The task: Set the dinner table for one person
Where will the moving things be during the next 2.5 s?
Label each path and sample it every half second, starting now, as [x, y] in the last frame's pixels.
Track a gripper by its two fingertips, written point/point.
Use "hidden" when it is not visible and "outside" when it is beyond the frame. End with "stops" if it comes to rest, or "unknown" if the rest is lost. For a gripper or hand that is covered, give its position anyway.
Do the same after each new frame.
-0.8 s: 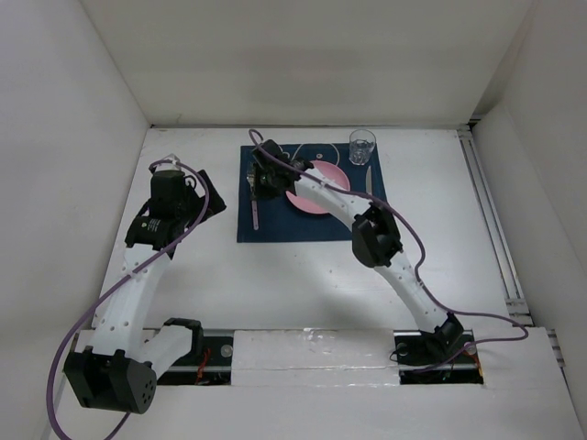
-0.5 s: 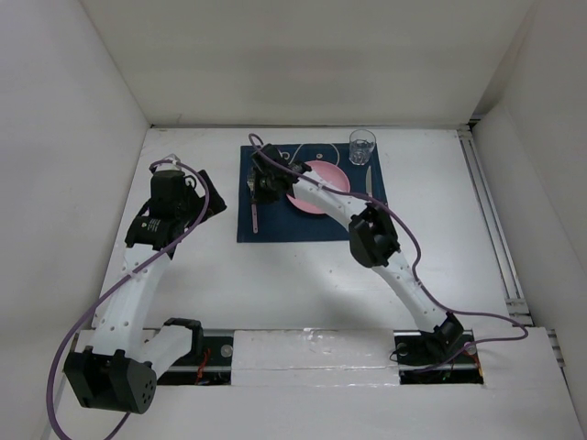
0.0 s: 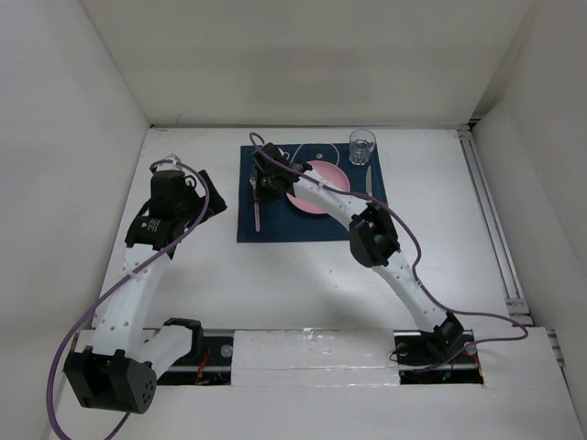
robot's left gripper: [191, 216]/[222, 200] [192, 216]/[223, 201] [192, 216]/[223, 201] [189, 216]/[221, 200] [174, 217]/[205, 198] [142, 223]/[175, 197]
robot's right gripper: [256, 200]/[258, 200] [257, 200]/[259, 200] [259, 201]/[260, 201] [248, 190]/[275, 192] [340, 148]/[374, 156] [443, 198]/[479, 213]

